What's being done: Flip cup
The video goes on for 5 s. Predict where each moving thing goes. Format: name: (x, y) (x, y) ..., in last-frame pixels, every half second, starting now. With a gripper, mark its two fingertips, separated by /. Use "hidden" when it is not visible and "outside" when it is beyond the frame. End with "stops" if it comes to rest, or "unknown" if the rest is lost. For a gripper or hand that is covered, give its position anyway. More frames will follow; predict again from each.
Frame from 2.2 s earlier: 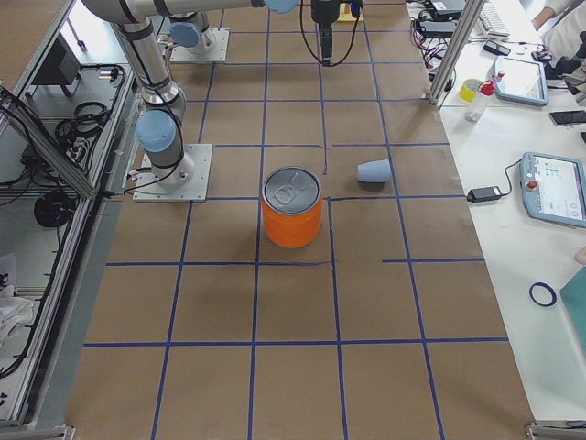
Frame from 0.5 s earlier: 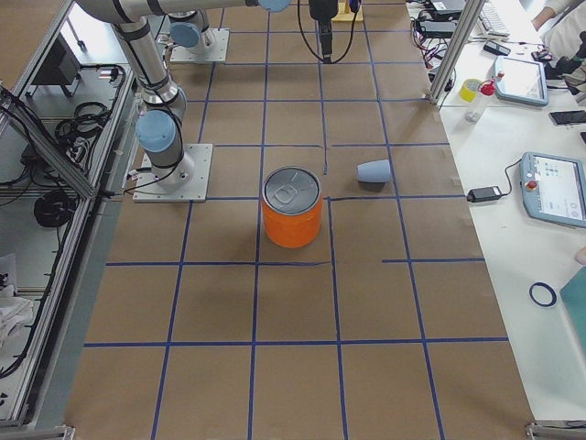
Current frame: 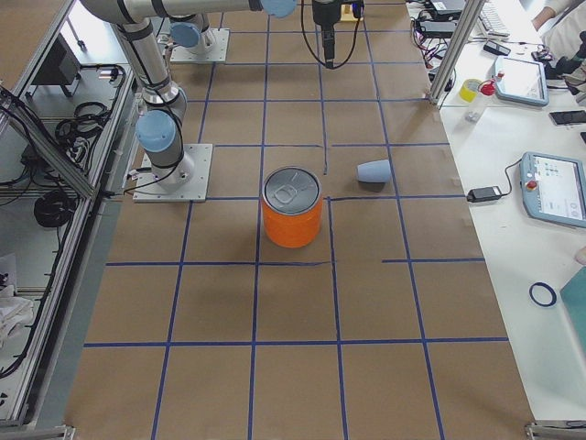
light blue cup: (374, 171) (374, 171) (374, 171) (374, 171) (374, 171) (374, 171) (374, 172) (374, 172) (374, 171) (374, 169) (372, 158)
robot's right gripper: (328, 50)/(330, 68) (353, 85)/(353, 104) (369, 116)/(370, 135) (375, 144)/(378, 162) (377, 157)/(381, 175) (377, 162)/(383, 180) (379, 163)/(386, 181) (375, 166)/(384, 183) (375, 169)/(383, 183) (378, 172)/(382, 179) (378, 163)/(381, 167)

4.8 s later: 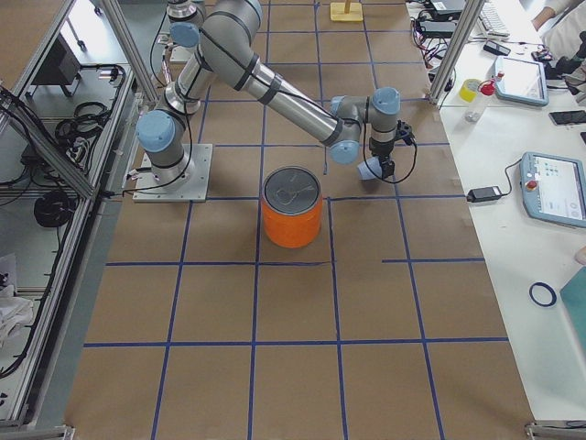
light blue cup: (374, 168) (370, 147) (360, 122) (349, 99) (335, 81) (324, 76) (322, 79) stops
robot's right gripper: (379, 171)/(381, 175) (375, 150)/(379, 154) (366, 117)/(371, 120) (350, 97)/(356, 99) (332, 83)/(337, 83) (319, 79)/(324, 78) (316, 83)/(321, 82) (316, 86)/(321, 85) stops

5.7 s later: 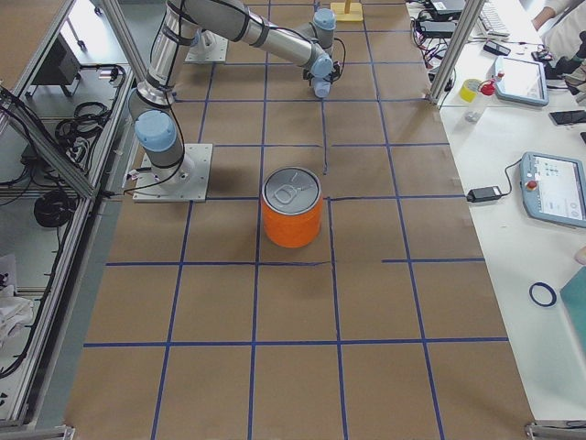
light blue cup: (322, 82) (323, 82) (323, 82) (323, 82) (323, 82) (323, 82) (323, 82) (323, 82) (324, 81) (334, 69) (343, 57)
robot's left gripper: outside outside outside (321, 13)/(325, 18) (318, 43)/(321, 44) (320, 61)/(322, 58) (325, 70)/(328, 66) (325, 74)/(329, 69) (322, 77)/(326, 73) (323, 78)/(325, 76) (336, 62)/(336, 61)
robot's right gripper: (310, 87)/(329, 85) (313, 83)/(332, 82) (315, 76)/(335, 76) (319, 72)/(340, 77) (307, 58)/(329, 70) (301, 48)/(320, 63) (302, 47)/(319, 63) (302, 49)/(318, 64) (304, 55)/(312, 73) (308, 57)/(310, 76) (309, 57)/(310, 76)

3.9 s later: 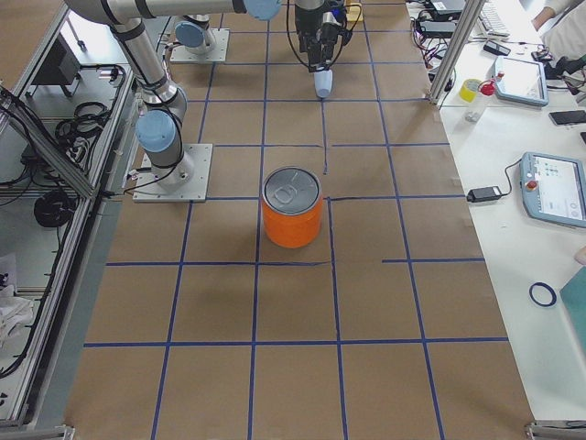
light blue cup: (323, 82) (333, 71) (342, 59) (352, 47) (350, 38) stops
robot's left gripper: (322, 77)/(326, 72) (323, 78)/(325, 76) (333, 65)/(334, 64) (355, 41)/(355, 41) (356, 28)/(356, 29) (349, 32)/(349, 33) (351, 35)/(351, 35) (348, 35)/(348, 36) (347, 35)/(347, 36) (346, 34)/(346, 37) (349, 22)/(348, 34)
robot's right gripper: (303, 54)/(312, 72) (308, 57)/(310, 77) (309, 56)/(310, 76) (309, 54)/(310, 73) (309, 53)/(310, 72) (308, 52)/(309, 71) (305, 47)/(306, 67) (301, 48)/(302, 67) (310, 45)/(312, 64) (320, 41)/(323, 60) (321, 43)/(324, 62)

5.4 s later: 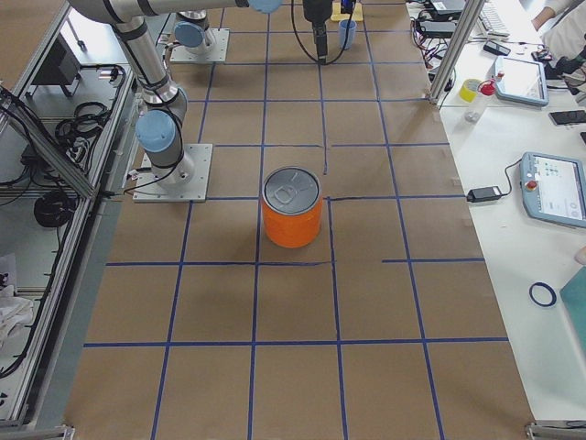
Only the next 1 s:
robot's left gripper: (342, 5)/(342, 16) outside/(323, 4) outside

